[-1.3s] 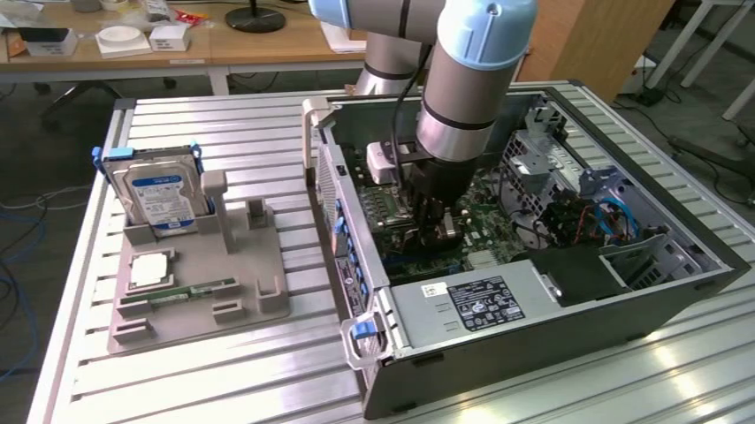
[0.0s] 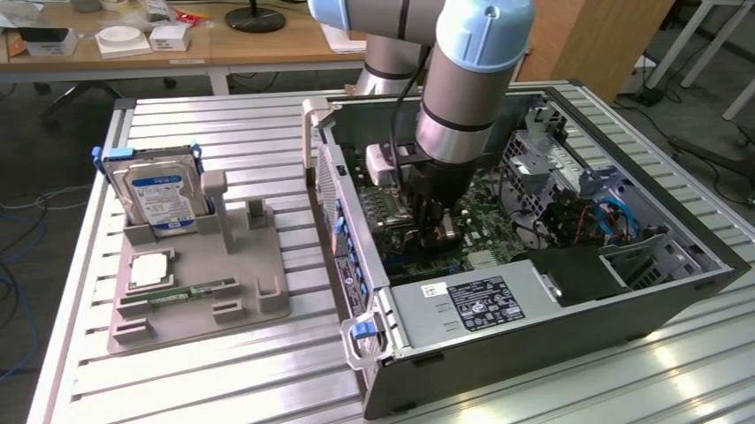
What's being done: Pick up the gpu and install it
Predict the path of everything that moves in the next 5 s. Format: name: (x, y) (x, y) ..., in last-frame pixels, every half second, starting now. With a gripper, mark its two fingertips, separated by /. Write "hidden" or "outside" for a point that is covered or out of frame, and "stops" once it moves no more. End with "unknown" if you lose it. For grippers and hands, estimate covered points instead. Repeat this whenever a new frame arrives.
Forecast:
gripper: (416, 240)/(420, 249) (415, 240)/(419, 250) (415, 240)/(419, 250) (415, 241)/(419, 250) (415, 241)/(419, 250) (415, 241)/(419, 250) (415, 240)/(419, 250) (416, 233)/(421, 247) (417, 228)/(423, 242) (420, 220)/(425, 233) (421, 215)/(427, 229)

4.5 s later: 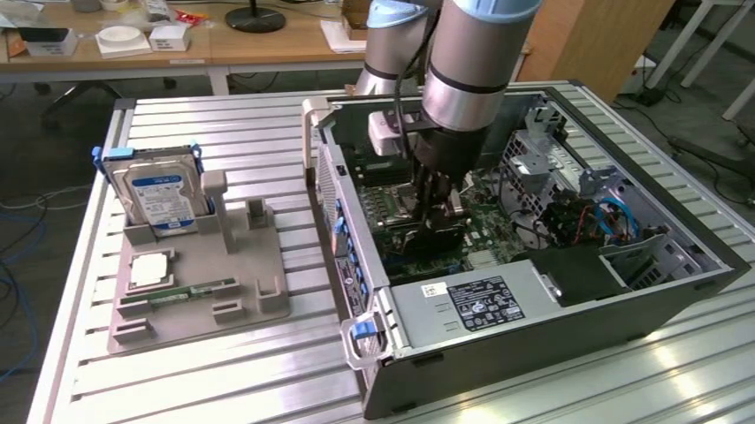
gripper: (420, 220)/(425, 233) (421, 215)/(427, 229) (422, 219)/(425, 226) (424, 222)/(424, 222) (424, 222)/(424, 222) (419, 223)/(419, 223) (413, 224)/(413, 224) (407, 223)/(407, 223) stops

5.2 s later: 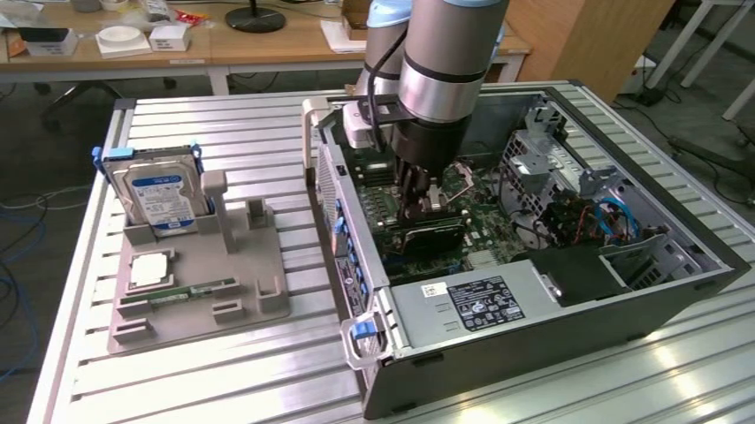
gripper: (405, 223)/(405, 223) (405, 223)/(405, 223) (405, 223)/(405, 223) (402, 223)/(402, 223) (398, 223)/(399, 223) (398, 217)/(398, 218) (392, 218)/(392, 218) (387, 219)/(387, 219) (382, 217)/(382, 217) (378, 215)/(378, 215) (374, 213)/(374, 213)

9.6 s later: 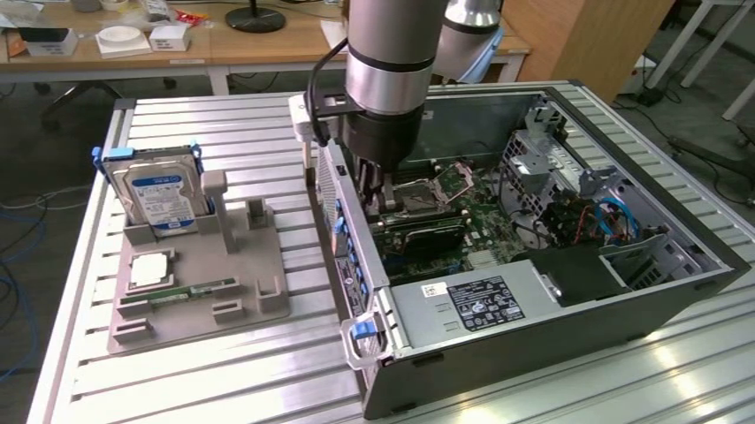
gripper: (368, 221)/(368, 221) (367, 221)/(367, 221) (366, 219)/(366, 219) (366, 219)/(366, 220) (364, 222)/(364, 222) (365, 220)/(365, 220) (375, 218)/(375, 218) (380, 218)/(380, 219) (383, 219)/(383, 220) (383, 225)/(383, 225) (383, 229)/(383, 229)

